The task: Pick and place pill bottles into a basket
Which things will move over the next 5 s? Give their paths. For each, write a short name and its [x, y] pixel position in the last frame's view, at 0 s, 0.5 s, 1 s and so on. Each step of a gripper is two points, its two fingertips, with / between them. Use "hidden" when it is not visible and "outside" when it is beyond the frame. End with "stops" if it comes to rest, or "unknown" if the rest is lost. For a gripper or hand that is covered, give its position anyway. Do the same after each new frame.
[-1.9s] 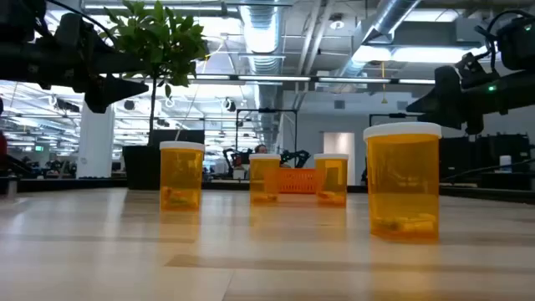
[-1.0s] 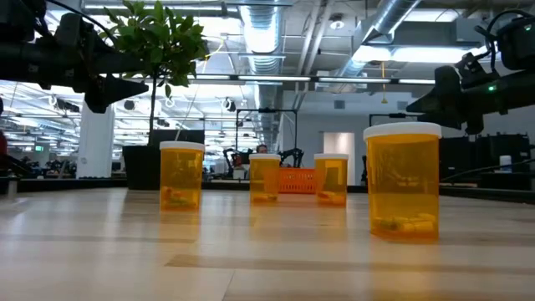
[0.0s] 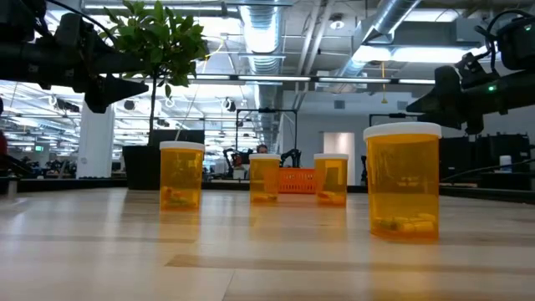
robot's right gripper: [407, 113]/[417, 121] [407, 113]/[417, 121] [406, 98]/[416, 110] [445, 7]/[435, 34] [403, 52]/[393, 77] [431, 80]/[412, 102] [419, 137]/[406, 140] [389, 149]/[378, 152] [366, 179]/[357, 176] [352, 180]/[347, 177] [341, 171]/[336, 167]

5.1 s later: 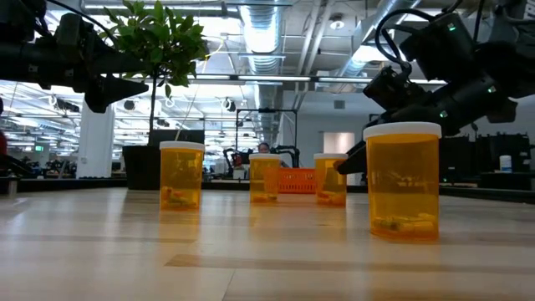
amber pill bottle with white cap: [331, 180] [331, 180] [329, 180] [314, 161] [298, 142] [289, 124] [299, 124] [313, 133] [311, 124] [311, 124] [308, 140]
robot's right gripper: [340, 171]/[335, 167] [332, 168]/[328, 164] [329, 167]/[327, 164] [324, 162]/[325, 165] [293, 132]/[299, 137] [284, 112]/[293, 118] [292, 110]/[302, 115] [308, 127]/[319, 130] [306, 117]/[315, 120] [304, 108]/[310, 110] [299, 138]/[304, 139]

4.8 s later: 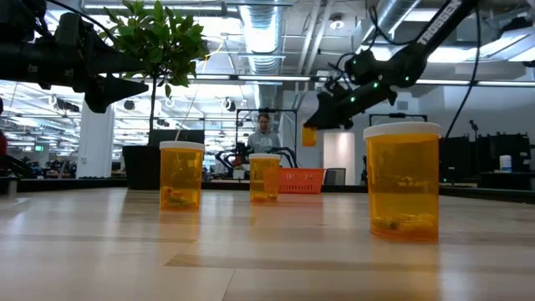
amber pill bottle with white cap: [309, 134] [307, 149] [307, 155] [304, 161] [304, 163] [305, 164] [306, 166] [307, 168] stops
robot's right gripper: [304, 127]/[309, 129] [300, 145]/[305, 146] [303, 150]/[307, 151] [299, 158]/[303, 159] [300, 158]/[304, 159] [301, 158]/[306, 159] [301, 159]/[306, 160] stops

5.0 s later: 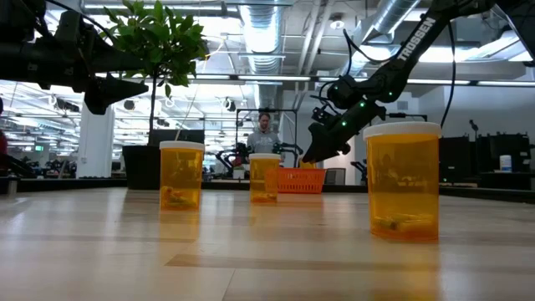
robot's right gripper: [303, 162]/[309, 163] [303, 162]/[310, 163] [303, 161]/[309, 162] [292, 123]/[297, 126] [314, 47]/[313, 56] [371, 7]/[357, 31] [442, 6]/[413, 46] [469, 90]/[451, 109] outside/[528, 180] outside/[488, 228] outside/[482, 224]

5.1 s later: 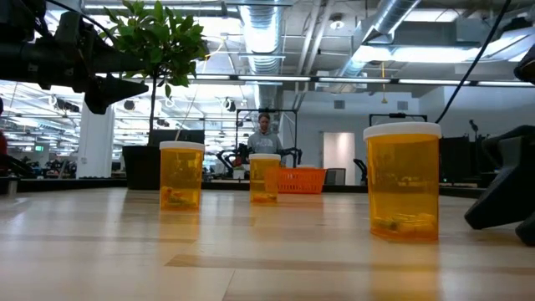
amber pill bottle with white cap: [403, 181] [403, 181] [396, 181] [389, 181] [386, 180] [379, 176] [361, 157] [341, 122] [320, 87] [315, 91] [314, 124]
robot's right gripper: [533, 241]/[477, 223] [484, 228]/[443, 211] [451, 213]/[419, 204] [397, 183]/[377, 182] [391, 186]/[370, 186] [381, 176]/[366, 179] [342, 165]/[337, 168] [293, 119]/[301, 126] [299, 70]/[309, 77] [307, 91]/[315, 95] [309, 129]/[315, 132]

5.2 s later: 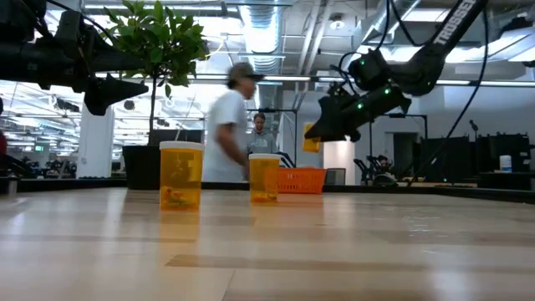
amber pill bottle with white cap: [312, 137] [311, 145] [310, 154] [308, 162] [309, 165] [309, 167] [310, 171] [310, 176] stops
robot's right gripper: [306, 138]/[312, 140] [306, 152]/[312, 154] [309, 158]/[316, 160] [300, 164]/[308, 167] [302, 169]/[310, 171] [302, 169]/[310, 171] [302, 169]/[311, 170] [302, 169]/[311, 170] [300, 169]/[309, 170] [305, 165]/[315, 166] [305, 166]/[313, 167]

